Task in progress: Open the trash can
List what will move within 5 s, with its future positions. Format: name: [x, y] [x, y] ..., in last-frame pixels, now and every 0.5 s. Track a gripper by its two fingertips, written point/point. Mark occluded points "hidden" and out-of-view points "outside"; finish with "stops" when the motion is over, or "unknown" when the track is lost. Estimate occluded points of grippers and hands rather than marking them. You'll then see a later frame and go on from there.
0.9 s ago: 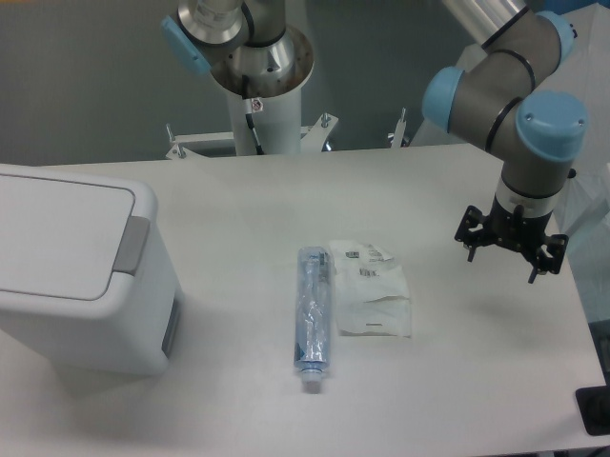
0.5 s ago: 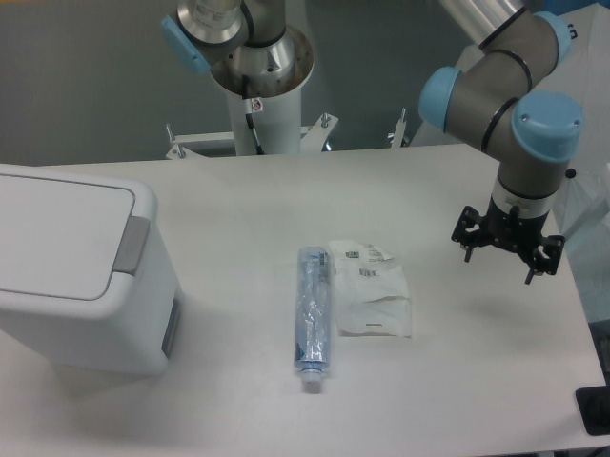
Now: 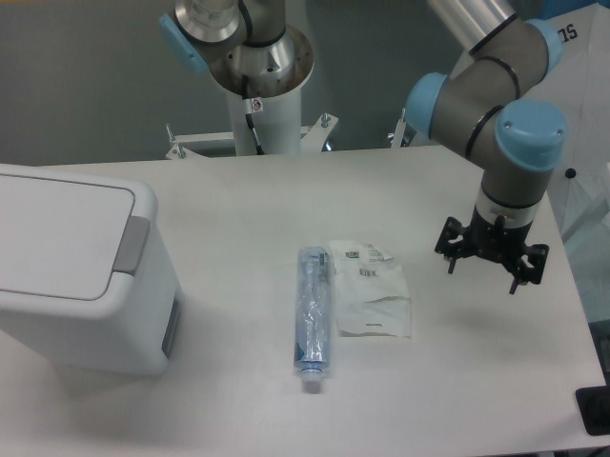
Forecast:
gripper: [515, 287]/[459, 268] [488, 300]/[427, 288] [446, 305]/[384, 297] [361, 298]/[291, 287] [260, 304]/[189, 284] [215, 274]/[141, 253] [212, 270]/[141, 250] [211, 272]/[142, 252] [211, 270]/[140, 250] [338, 260]/[268, 251] [485, 281]/[415, 279]

